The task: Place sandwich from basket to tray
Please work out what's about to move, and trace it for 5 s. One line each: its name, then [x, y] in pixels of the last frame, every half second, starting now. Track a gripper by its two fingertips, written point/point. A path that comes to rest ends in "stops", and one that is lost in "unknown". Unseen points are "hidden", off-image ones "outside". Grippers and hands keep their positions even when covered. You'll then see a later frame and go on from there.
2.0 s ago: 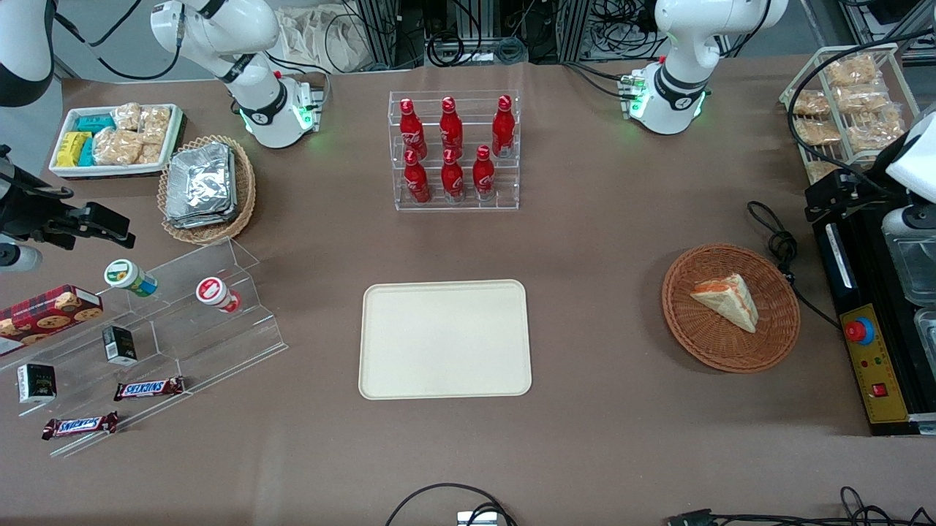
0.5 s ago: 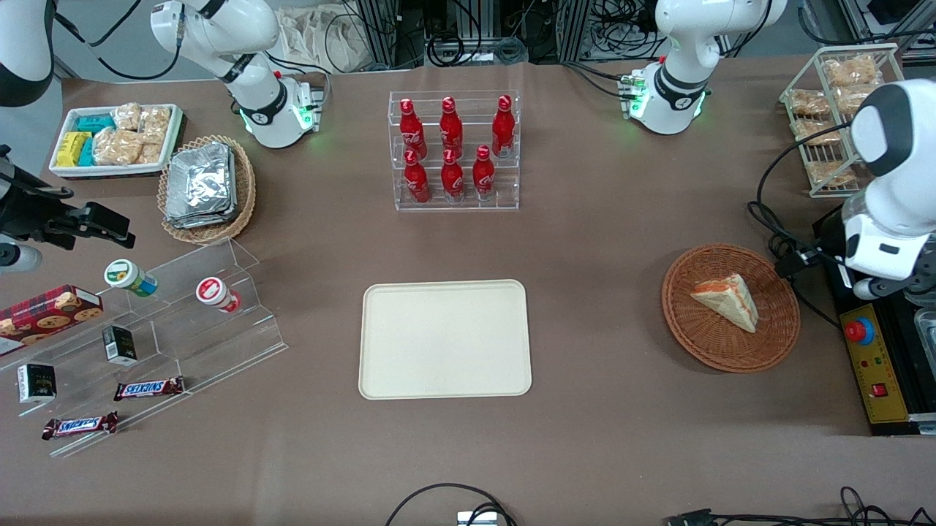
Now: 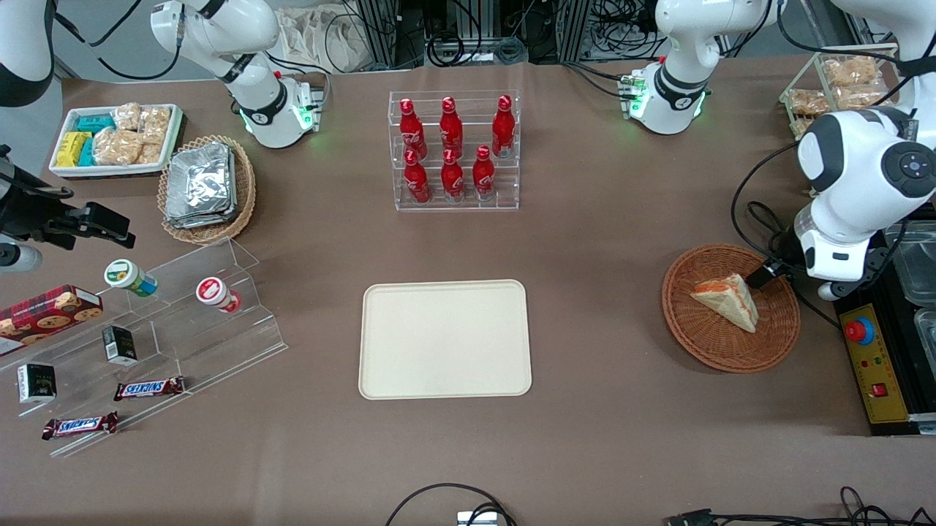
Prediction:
triangular sandwich: [728, 301] [728, 301] [728, 301] [729, 301] [734, 302] [739, 302] [738, 302] [735, 302] [714, 306] [640, 318] [573, 328]
gripper: [751, 283]/[783, 259] [739, 294]/[766, 268] [729, 304]/[754, 277] [718, 306]/[742, 281] [718, 303]/[733, 288] [731, 293]/[740, 289] [751, 283]/[761, 283] [748, 284]/[760, 286] [714, 282]/[727, 284] [638, 292]/[650, 293] [563, 304]/[574, 305]

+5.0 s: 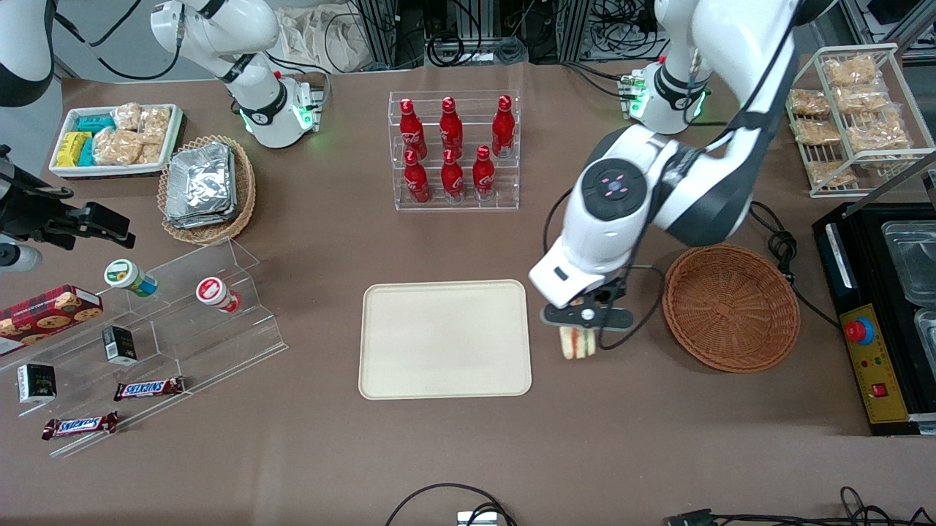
triangular sandwich: [578, 327] [530, 336] [505, 334] [497, 333] stops
gripper: [569, 303]/[581, 304] [522, 319]/[533, 319] [500, 318]/[510, 319] [494, 320]/[503, 321] [489, 323]/[506, 325] [479, 324]/[512, 324] [474, 337]/[515, 334] [519, 344]/[565, 331] [624, 358]/[673, 334] [725, 349]/[779, 325] [770, 326]/[828, 306]

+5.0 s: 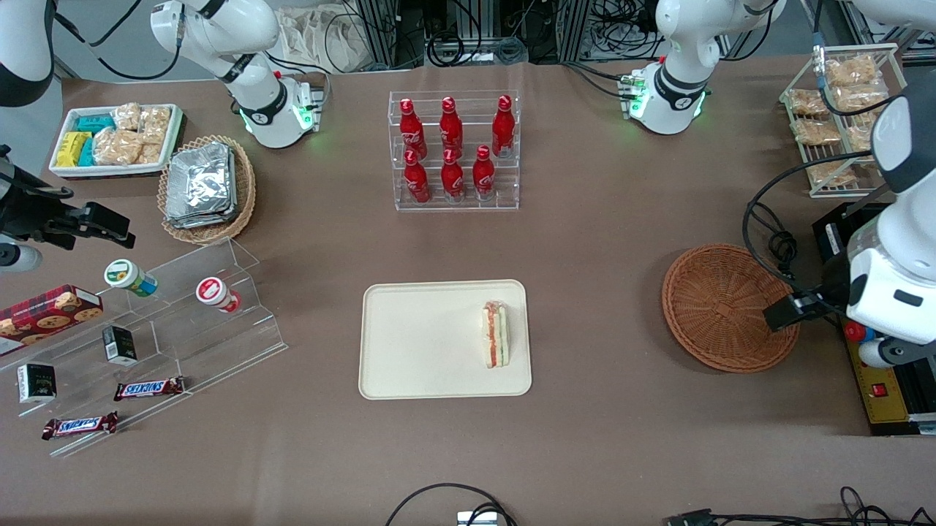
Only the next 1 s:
gripper: [772, 325]/[830, 306] [817, 289]/[879, 279] [814, 235]/[879, 229]

